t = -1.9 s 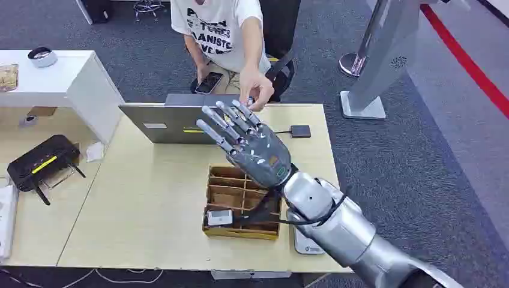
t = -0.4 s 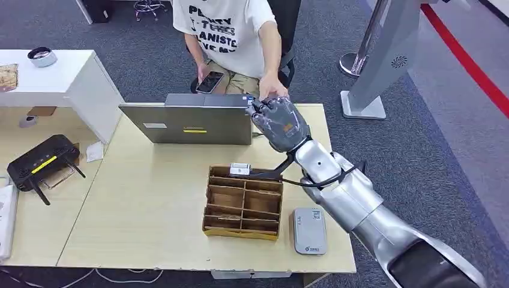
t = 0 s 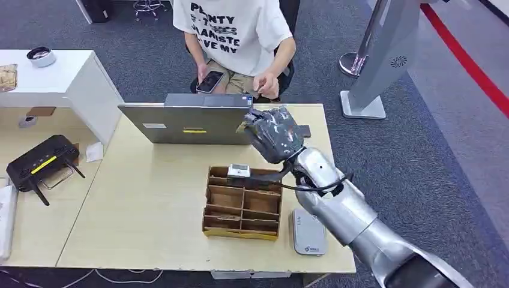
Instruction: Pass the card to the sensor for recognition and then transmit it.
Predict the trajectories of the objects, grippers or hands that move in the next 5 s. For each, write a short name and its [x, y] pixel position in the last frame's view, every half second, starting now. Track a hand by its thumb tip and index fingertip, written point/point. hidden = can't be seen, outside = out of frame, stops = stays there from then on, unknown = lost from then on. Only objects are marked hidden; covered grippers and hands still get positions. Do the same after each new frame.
yellow patterned card: [251, 123] [235, 161] [305, 178] [323, 209] [312, 220] [310, 223] [314, 222] [315, 226] [318, 228] stops
gray robot hand: [249, 130]/[246, 121] [242, 157]/[241, 142] [309, 177]/[311, 163] [327, 207]/[329, 196] [314, 219]/[318, 208] [311, 224]/[316, 211] [315, 226]/[319, 210] [312, 228]/[320, 213] [312, 228]/[321, 217] stops

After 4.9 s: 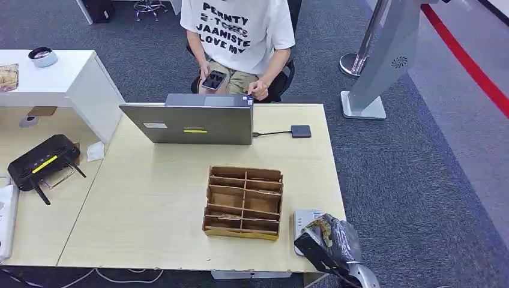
yellow patterned card: [319, 230] [318, 230] [318, 229] [317, 229] [317, 229] [317, 229] [317, 229] [317, 228] [318, 224] [318, 218] [327, 206]
gray robot hand: [309, 230]/[320, 219] [309, 230]/[319, 219] [308, 229]/[318, 218] [307, 229]/[317, 218] [306, 229]/[317, 218] [305, 229]/[316, 218] [305, 229]/[316, 218] [305, 228]/[316, 218] [310, 225]/[318, 214] [316, 219]/[320, 209] [324, 210]/[327, 200]

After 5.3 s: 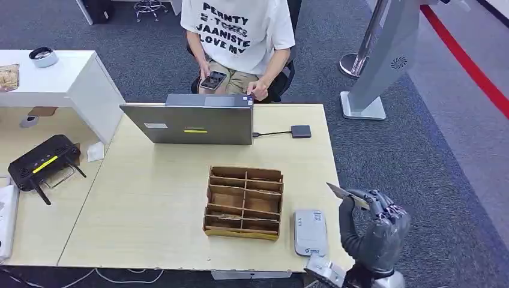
yellow patterned card: [348, 196] [293, 146] hidden hidden hidden hidden [277, 111] hidden [273, 115] stops
gray robot hand: [348, 201]/[350, 192] [288, 154]/[287, 142] [254, 102]/[245, 88] [258, 87]/[249, 74] [262, 90]/[254, 78] [264, 97]/[257, 74] [258, 116]/[252, 64] [233, 172]/[236, 99] [318, 241]/[397, 177] [384, 252]/[445, 181] [413, 230]/[397, 150]
human hand on the right: [247, 92]/[252, 95] [248, 92]/[253, 95] [247, 91]/[252, 94] [263, 63]/[269, 72] [260, 59]/[268, 71] [267, 72]/[276, 76] [275, 78]/[282, 82] [255, 86]/[259, 92] [239, 88]/[243, 98] [230, 90]/[234, 101] [227, 91]/[229, 101]

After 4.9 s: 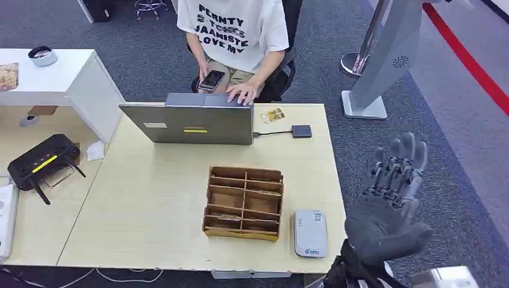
gray robot hand: [427, 231]/[422, 144] [358, 229]/[297, 175] [307, 259]/[261, 239] [289, 276]/[261, 268] [286, 280]/[260, 274] [286, 281]/[259, 275] [289, 286]/[263, 279] [290, 287]/[266, 282] [289, 283]/[265, 278] [284, 270]/[264, 267] [289, 244]/[277, 248]

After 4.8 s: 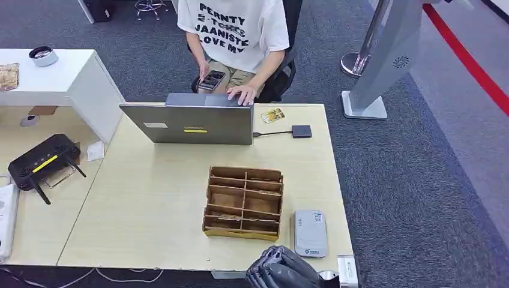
gray robot hand: [282, 259]/[264, 256] [301, 223]/[297, 235] [295, 248]/[284, 254] [289, 273]/[270, 272] [288, 278]/[267, 276] [288, 279]/[267, 276] [288, 279]/[266, 277] [290, 285]/[265, 283] [294, 286]/[260, 282] [301, 282]/[251, 274] [315, 250]/[243, 224]

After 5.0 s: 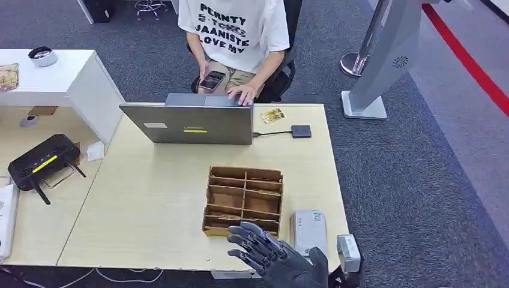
gray robot hand: [315, 250]/[243, 224] [299, 258]/[247, 239] [305, 273]/[251, 267] outside outside outside [306, 259]/[235, 235] [352, 196]/[248, 156] [321, 132]/[263, 119] [328, 134]/[280, 126] [324, 137]/[282, 128]

